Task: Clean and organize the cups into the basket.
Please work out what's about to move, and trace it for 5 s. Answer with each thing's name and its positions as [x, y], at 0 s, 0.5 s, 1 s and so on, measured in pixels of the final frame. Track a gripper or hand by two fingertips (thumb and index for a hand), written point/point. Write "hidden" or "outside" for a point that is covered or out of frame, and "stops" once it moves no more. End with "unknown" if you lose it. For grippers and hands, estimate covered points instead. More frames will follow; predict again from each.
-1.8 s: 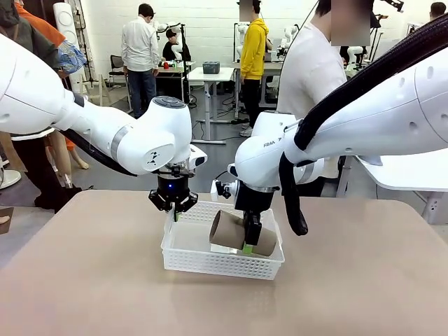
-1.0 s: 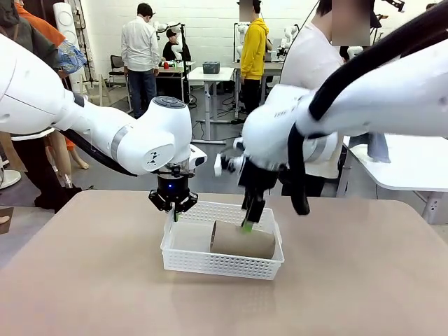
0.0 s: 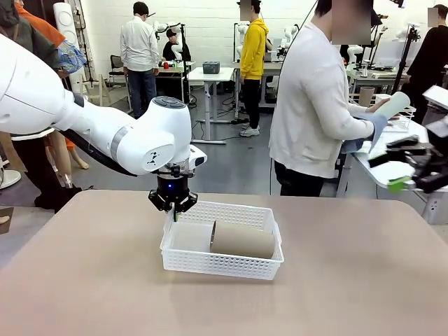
green cup: [390, 108] [388, 111] [386, 128] [375, 186] [363, 236] [363, 242] stops
brown cup: [365, 100] [365, 100] [365, 100] [365, 100] [365, 100] [365, 100] [365, 100] [365, 100] [365, 100] [368, 94] [373, 87]
blue cloth: [367, 133] [391, 146] [389, 152] [389, 152] [389, 152] [389, 152] [387, 149] [383, 118] [380, 113] [383, 111] [388, 108]
hand on the left: [380, 118]/[385, 122] [393, 129]/[397, 134] [385, 138]/[391, 142] [365, 187]/[371, 202] [347, 230]/[348, 252] [371, 194]/[375, 208] [403, 149]/[409, 157] [403, 101]/[408, 103] [390, 102]/[396, 104] [388, 104]/[395, 105] [390, 103]/[398, 101]
hand on the right: [389, 99]/[391, 104] [384, 105]/[387, 108] [383, 115]/[390, 116] [378, 130]/[393, 130] [368, 137]/[384, 137] [367, 137]/[380, 138] [371, 131]/[379, 132] [385, 86]/[392, 82] [395, 97]/[404, 94] [388, 93]/[396, 90] [376, 80]/[383, 78]
robot's right gripper: [371, 166]/[389, 188] [412, 181]/[428, 202] [429, 194]/outside [430, 193]/outside [430, 193]/outside [430, 193]/outside [430, 193]/outside [414, 205]/[432, 226] [386, 227]/[400, 247] [381, 230]/[395, 250] [380, 232]/[395, 251]

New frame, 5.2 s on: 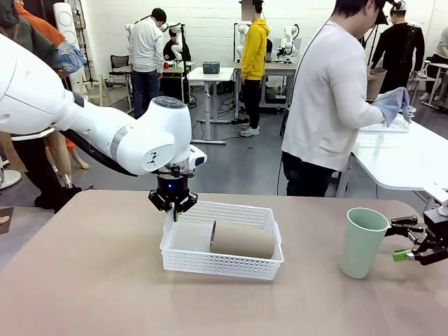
green cup: [363, 242] [361, 242] [359, 241] [358, 240] [355, 237] [357, 223] [376, 177] [386, 159] [366, 151] [315, 143] [264, 159]
brown cup: [374, 84] [378, 98] [376, 108] [375, 113] [375, 114] hidden hidden hidden hidden hidden hidden
blue cloth: [390, 107] [387, 108] [376, 122] [376, 130] [378, 133] [377, 135] [377, 134] [375, 130] stops
hand on the left: [391, 102]/[399, 100] [388, 98]/[394, 97] [381, 109]/[386, 110] [378, 117]/[383, 119] [380, 120]/[385, 123] [380, 123]/[385, 126] [379, 123]/[383, 127] [377, 117]/[383, 121] [378, 115]/[384, 118] outside [384, 118]/[389, 121]
hand on the right: [372, 76]/[378, 73] [376, 95]/[387, 88] [379, 102]/[388, 101] [376, 106]/[385, 108] [374, 108]/[382, 109] [374, 110]/[382, 112] [372, 111]/[380, 113] [372, 107]/[381, 107] [367, 106]/[377, 104] outside [372, 106]/[382, 103]
robot's right gripper: [379, 236]/[394, 257] [363, 239]/[379, 263] [348, 242]/[366, 265] [342, 243]/[361, 266] [338, 253]/[341, 257] [338, 234]/[349, 248] [365, 180]/[370, 191] [370, 173]/[375, 183] [369, 173]/[372, 185] [316, 151]/[314, 167] [273, 170]/[272, 183]

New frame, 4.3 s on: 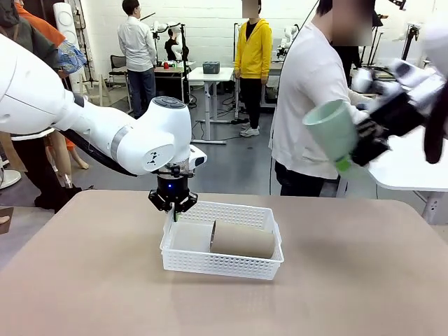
brown cup: [242, 241] [242, 241] [242, 241] [242, 241] [242, 241] [243, 247] [243, 251] stops
green cup: [336, 137] [285, 153] [255, 170] [250, 186] [245, 202] [243, 211] [244, 218] [241, 226] [239, 230] stops
blue cloth: [374, 127] [376, 129] [372, 129] [370, 128] [368, 127] [368, 123] [370, 125] [373, 126] [375, 123] [377, 119] [381, 120]
hand on the right: outside [372, 106]/[382, 103] [369, 106]/[379, 103] outside outside outside outside outside outside outside [378, 99]/[389, 92]
robot's right gripper: [342, 153]/[341, 168] [287, 163]/[286, 177] [265, 179]/[265, 192] [260, 194]/[262, 206] [253, 210]/[256, 222] [251, 222]/[255, 233] [251, 223]/[256, 235] [252, 220]/[257, 232] [265, 185]/[270, 198] [342, 159]/[353, 178] [395, 191]/[411, 207]

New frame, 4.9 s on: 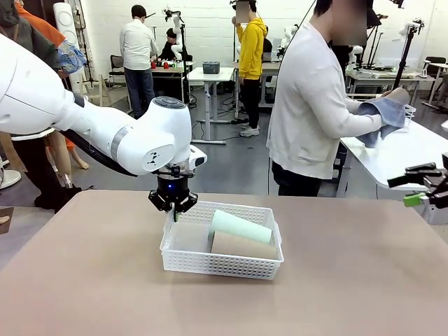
brown cup: [392, 103] [391, 104] [391, 105] [382, 133] [361, 205] [357, 228] [358, 232] stops
blue cloth: [381, 120] [383, 116] [391, 130] [401, 154] [401, 154] [401, 154] [401, 154] [394, 154] [389, 151] [386, 149] [385, 151]
hand on the left: [386, 112]/[394, 115] [384, 109]/[392, 110] [393, 121]/[397, 125] [393, 160]/[391, 171] [351, 203]/[353, 223] [343, 211]/[334, 240] [370, 169]/[364, 187] [384, 143]/[382, 150] [393, 139]/[391, 146] [415, 142]/[412, 148] [423, 153]/[419, 160]
hand on the right: [379, 99]/[391, 92] [374, 101]/[384, 96] [374, 103]/[384, 95] [380, 113]/[392, 103] [383, 133]/[397, 131] [380, 140]/[395, 139] outside outside [361, 116]/[365, 111] [377, 116]/[383, 113] [389, 120]/[396, 118]
robot's right gripper: [391, 186]/[406, 203] [409, 190]/[423, 204] [407, 190]/[421, 204] [407, 190]/[421, 204] [407, 190]/[421, 204] [407, 190]/[421, 204] [406, 190]/[421, 204] [390, 208]/[402, 222] [370, 217]/[381, 231] [369, 227]/[385, 244] [360, 228]/[379, 247]

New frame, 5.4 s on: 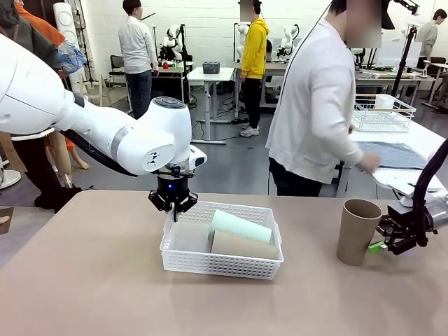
brown cup: [358, 232] [360, 230] [361, 227] [363, 225] [380, 193] [397, 161] [390, 146] [337, 146] [281, 160] [262, 178] [250, 199]
blue cloth: [389, 155] [392, 155] [395, 155] [398, 155] [396, 154] [394, 152] [395, 153] stops
hand on the left: [377, 160]/[372, 172] [396, 159]/[394, 169] [415, 158]/[416, 166] [433, 157]/[438, 162] outside outside outside outside [427, 159]/[428, 166] [415, 164]/[425, 169] [411, 173]/[423, 181]
hand on the right: [350, 133]/[354, 129] outside outside outside outside outside outside outside [379, 155]/[386, 157] outside [370, 139]/[379, 139]
robot's right gripper: [351, 231]/[370, 250] [344, 234]/[364, 253] [347, 244]/[350, 247] [350, 229]/[365, 243] [388, 167]/[398, 174] [389, 159]/[396, 165] [390, 159]/[397, 166] [330, 150]/[330, 161] [289, 169]/[286, 181] [269, 182]/[267, 194] [259, 201]/[258, 214]

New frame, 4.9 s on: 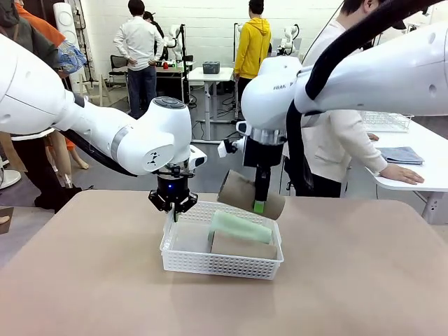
brown cup: [251, 195] [250, 213] [249, 218] [245, 220] stops
robot's right gripper: [260, 196]/[258, 209] [259, 214]/[258, 228] [258, 219]/[258, 234] [258, 213]/[258, 230] [281, 144]/[282, 159] [363, 170]/[384, 187] [396, 186]/[416, 201] [395, 186]/[415, 201] [395, 186]/[415, 201] [395, 186]/[415, 201] [403, 188]/[428, 201]

